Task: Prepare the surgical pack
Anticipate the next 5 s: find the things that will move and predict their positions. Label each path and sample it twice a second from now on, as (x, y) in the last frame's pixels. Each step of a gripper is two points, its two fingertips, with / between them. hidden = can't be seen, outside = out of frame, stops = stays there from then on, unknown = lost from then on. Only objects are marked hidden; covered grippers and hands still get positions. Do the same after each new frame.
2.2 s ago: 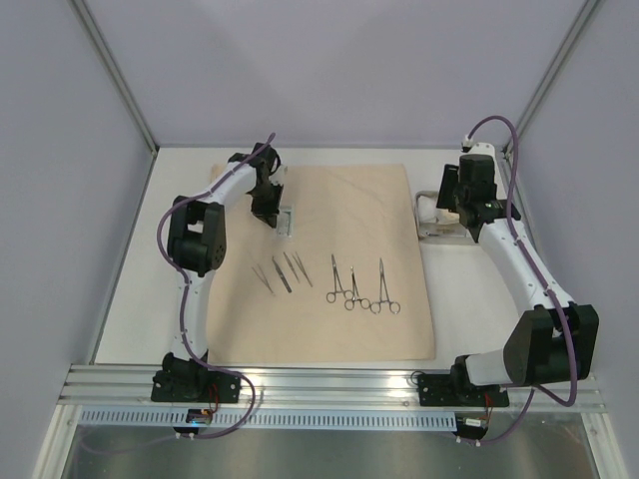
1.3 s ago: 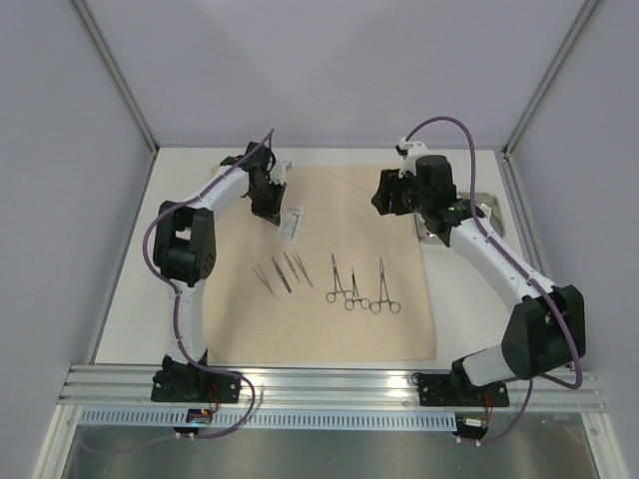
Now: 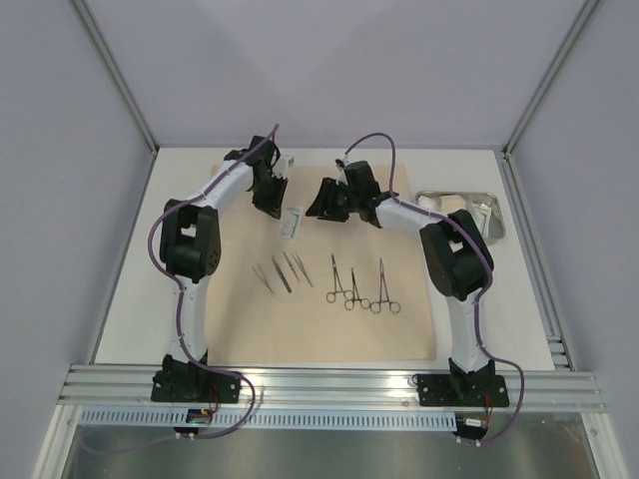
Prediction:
white suture packet: (291, 225) (291, 225) (290, 225) (302, 213) (399, 199) (466, 205) (480, 217) (479, 218) (480, 219) hidden (480, 221)
robot's left gripper: (277, 216)/(280, 217) (277, 220)/(279, 221) (277, 225)/(279, 225) (276, 225)/(280, 226) (249, 198)/(268, 212) (243, 223)/(262, 237) (241, 223)/(261, 236) (242, 225)/(262, 238) (242, 225)/(262, 238) (237, 228)/(257, 241) (201, 253)/(225, 266)
robot's right gripper: (309, 213)/(319, 215) (301, 221)/(308, 224) (294, 219)/(299, 222) (296, 220)/(296, 220) (397, 165)/(397, 165) (488, 200)/(488, 200) (493, 211)/(493, 211) (490, 211)/(490, 211) (485, 214)/(497, 215) (477, 196)/(493, 197) (360, 238)/(367, 236)

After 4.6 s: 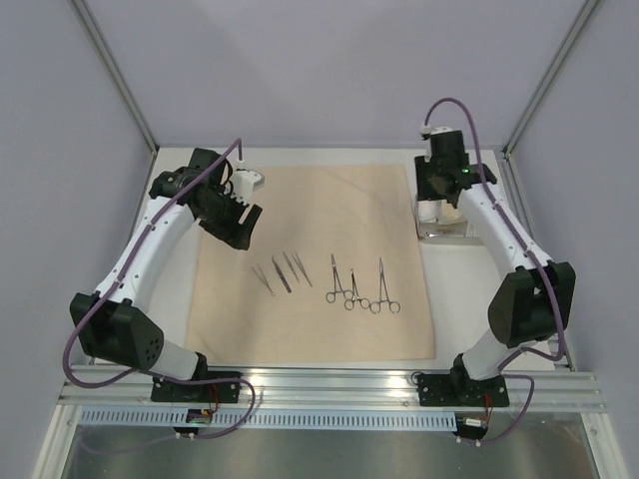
long steel tweezers: (303, 269) (303, 269) (303, 269) (307, 266) hidden (446, 223) (443, 229) stops
robot's left gripper: (227, 233)/(248, 247) (188, 262)/(215, 274) (183, 265)/(211, 278) (183, 265)/(211, 277) (186, 265)/(213, 278) (188, 267)/(215, 279) (189, 267)/(215, 279) (190, 268)/(216, 280) (188, 269)/(214, 281) (188, 269)/(214, 281) (179, 268)/(207, 281)
robot's right gripper: (425, 194)/(439, 192) (323, 259)/(330, 254) (300, 271)/(308, 266) (308, 266)/(308, 266) (413, 188)/(413, 188) (451, 212)/(451, 212) (451, 224)/(451, 224) (449, 229)/(449, 229) (449, 230)/(449, 226) (453, 208)/(454, 201) (361, 188)/(367, 181)

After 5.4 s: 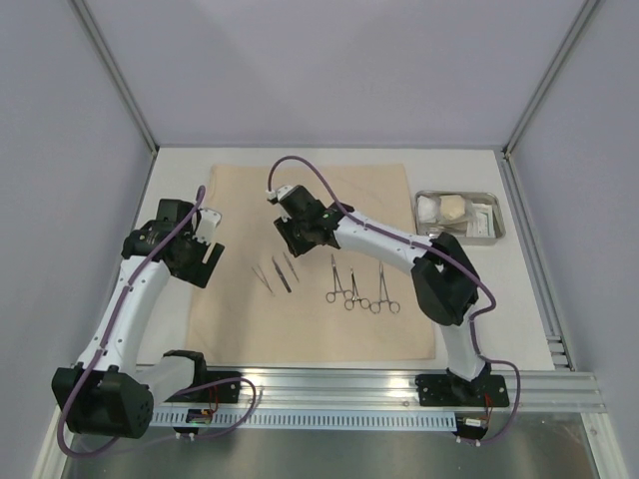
slim steel tweezers: (292, 266) (292, 266) hidden hidden hidden (442, 231) stops
robot's right gripper: (293, 249)/(300, 245) (292, 269)/(296, 266) (301, 256)/(301, 256) (425, 187)/(425, 187) (441, 224)/(441, 224) (444, 230)/(444, 230) (444, 228)/(444, 227) (430, 204)/(434, 194) (321, 220)/(329, 215) (276, 274)/(285, 268) (279, 276)/(286, 272)

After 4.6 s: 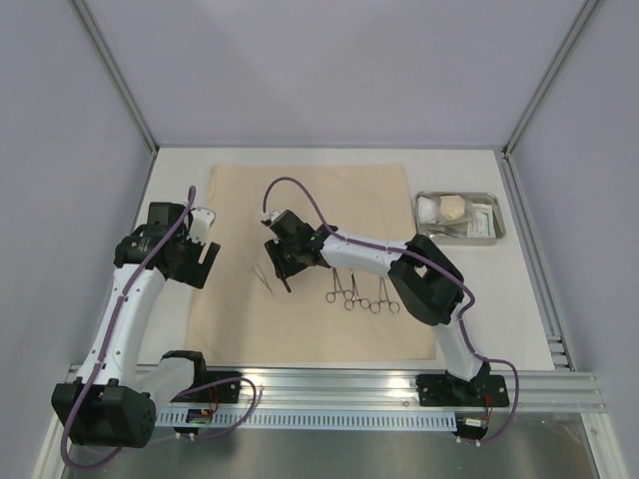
dark flat tweezers: (282, 274) (283, 274) (283, 270) (273, 209) (247, 213) (241, 217) (238, 215) (237, 216) (236, 218) (242, 228) (244, 229)
robot's left gripper: (171, 268)/(202, 280) (173, 268)/(203, 280) (175, 267)/(205, 279) (193, 213)/(221, 229) (215, 200)/(240, 216) (224, 196)/(238, 204) (229, 199)/(242, 205) (240, 205)/(240, 205) (241, 211)/(241, 211) (247, 219)/(247, 219) (249, 220)/(249, 220)
robot's right gripper: (279, 275)/(287, 270) (281, 275)/(285, 272) (283, 272)/(284, 272) (275, 212)/(275, 211) (247, 216)/(248, 215) (243, 220)/(243, 219) (240, 217)/(241, 216) (237, 218)/(238, 217) (264, 215)/(281, 193) (247, 238)/(249, 221) (240, 233)/(240, 233)

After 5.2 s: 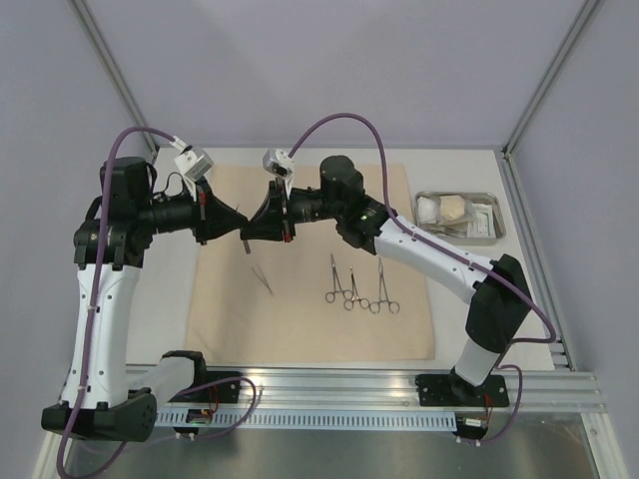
dark flat tweezers: (244, 229) hidden hidden (436, 228) hidden hidden (439, 231) hidden (439, 231) stops
robot's left gripper: (248, 219)/(248, 219) (220, 213)/(245, 236) (201, 231)/(231, 249) (202, 231)/(231, 247) (201, 232)/(230, 246) (201, 232)/(230, 246) (193, 234)/(224, 249) (154, 269)/(190, 277) (139, 271)/(177, 275) (141, 269)/(178, 273) (147, 270)/(184, 275)
robot's right gripper: (240, 234)/(240, 234) (306, 198)/(306, 198) (439, 209)/(439, 209) (447, 221)/(447, 221) (444, 230)/(444, 230) (444, 231)/(444, 227) (439, 200)/(441, 192) (329, 203)/(338, 196) (255, 283)/(266, 272) (264, 283)/(267, 280) (267, 279)/(267, 279)

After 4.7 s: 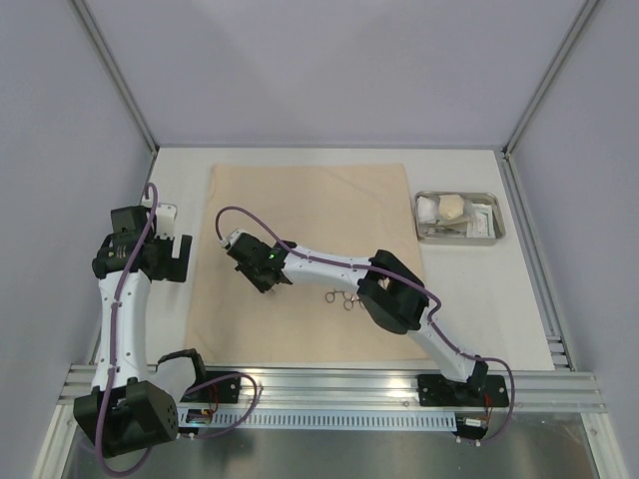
V-shaped steel tweezers: (264, 279) hidden hidden (439, 232) stops
robot's left gripper: (143, 269)/(181, 273) (152, 265)/(189, 272) (162, 262)/(196, 269) (164, 255)/(197, 261) (166, 254)/(198, 259) (164, 255)/(197, 260) (163, 255)/(196, 260) (164, 266)/(197, 272) (176, 264)/(208, 272) stops
robot's right gripper: (266, 281)/(266, 281) (290, 236)/(290, 236) (415, 208)/(415, 208) (444, 223)/(444, 223) (444, 227)/(444, 227) (442, 232)/(443, 223) (427, 183)/(437, 170) (360, 217)/(367, 213) (337, 268)/(342, 266) (336, 280)/(338, 279) (339, 282)/(341, 281)

